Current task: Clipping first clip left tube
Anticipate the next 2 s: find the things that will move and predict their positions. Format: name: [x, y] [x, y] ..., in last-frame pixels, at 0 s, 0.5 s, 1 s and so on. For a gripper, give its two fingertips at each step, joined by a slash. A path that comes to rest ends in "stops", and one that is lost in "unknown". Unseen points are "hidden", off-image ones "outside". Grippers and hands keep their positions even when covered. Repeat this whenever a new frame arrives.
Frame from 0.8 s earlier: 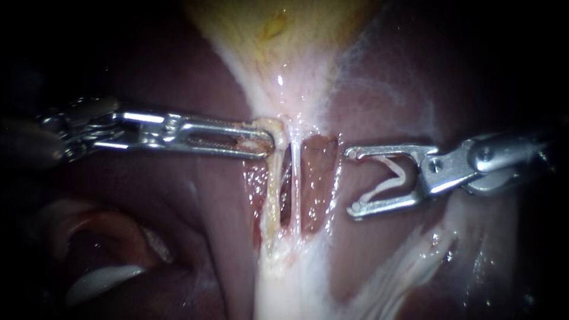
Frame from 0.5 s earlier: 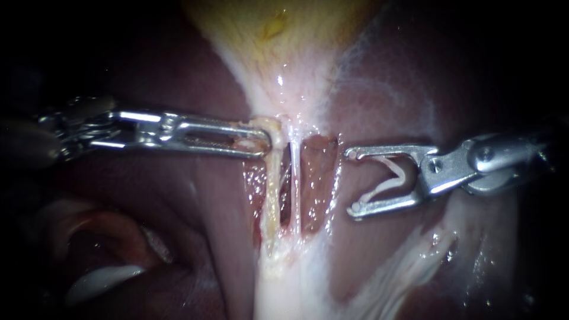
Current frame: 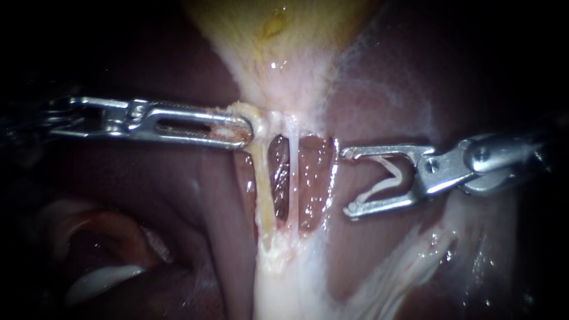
white surgical clip: [374, 180] [339, 194] [309, 207] [279, 220] [255, 230]
right gripper: [341, 153]/[345, 212] [308, 166]/[309, 223] [277, 181]/[279, 235] [247, 197]/[249, 247] [222, 209]/[225, 257]

